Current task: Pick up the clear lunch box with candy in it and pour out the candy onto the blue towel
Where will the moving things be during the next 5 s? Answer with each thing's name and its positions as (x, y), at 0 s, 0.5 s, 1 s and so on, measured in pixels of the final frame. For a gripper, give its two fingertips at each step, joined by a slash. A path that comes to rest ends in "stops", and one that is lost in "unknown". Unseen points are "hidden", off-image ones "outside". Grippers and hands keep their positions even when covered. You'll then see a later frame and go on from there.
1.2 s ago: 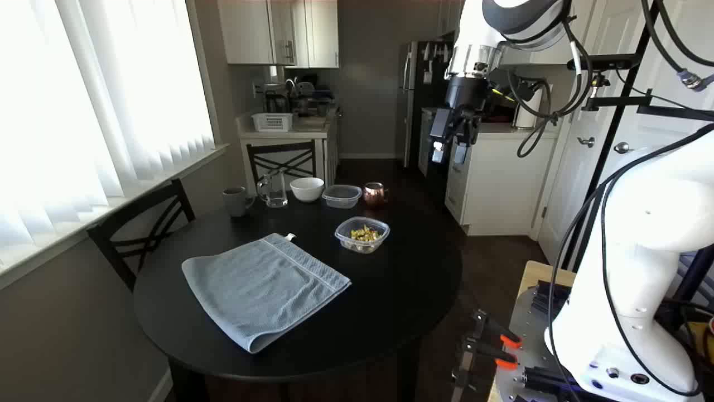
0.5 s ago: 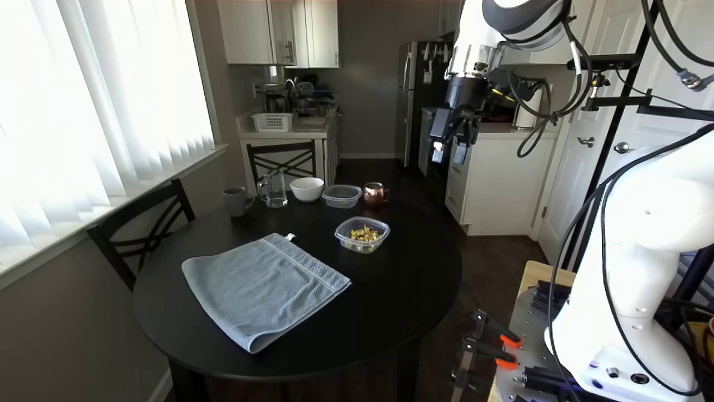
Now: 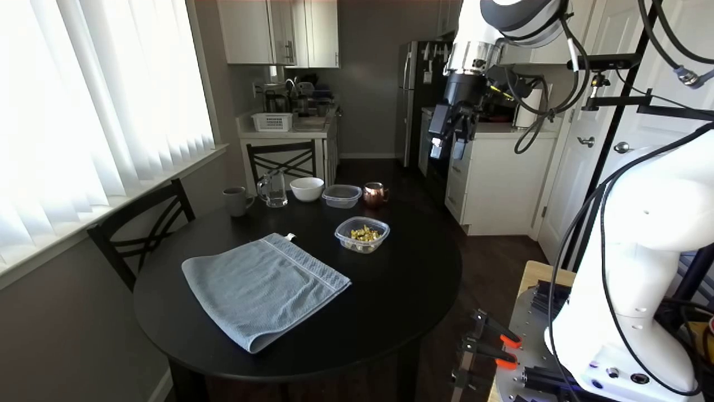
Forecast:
gripper: (457, 159)/(437, 159) (431, 144)/(416, 147) (418, 181)/(406, 189) (409, 195)/(396, 203) (402, 198)/(389, 206) (367, 218)/(352, 225) (355, 236)/(340, 242) (347, 238)/(333, 247) (343, 240)/(335, 245) (342, 241)/(340, 242) (335, 244)/(333, 245)

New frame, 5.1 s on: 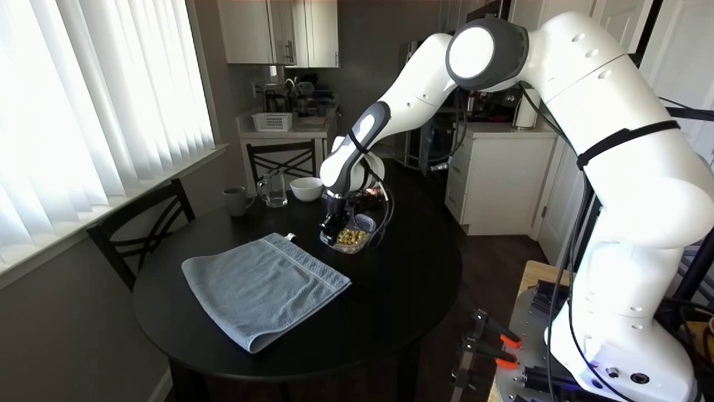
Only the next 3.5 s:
clear plastic lunch box: (349, 233) (326, 244) (305, 260) (304, 268) (313, 267) (313, 269) (300, 275) (301, 275)
yellow wrapped candies: (349, 239) (320, 252) (303, 272) (305, 287) (316, 291) (320, 319) (320, 325) (320, 325)
gripper: (333, 244)/(331, 245) (309, 240)/(307, 241) (291, 243)/(290, 242) (299, 246)/(298, 244) (313, 235)/(312, 232) (311, 231)/(311, 227) (297, 236)/(297, 232) (297, 237)/(297, 233)

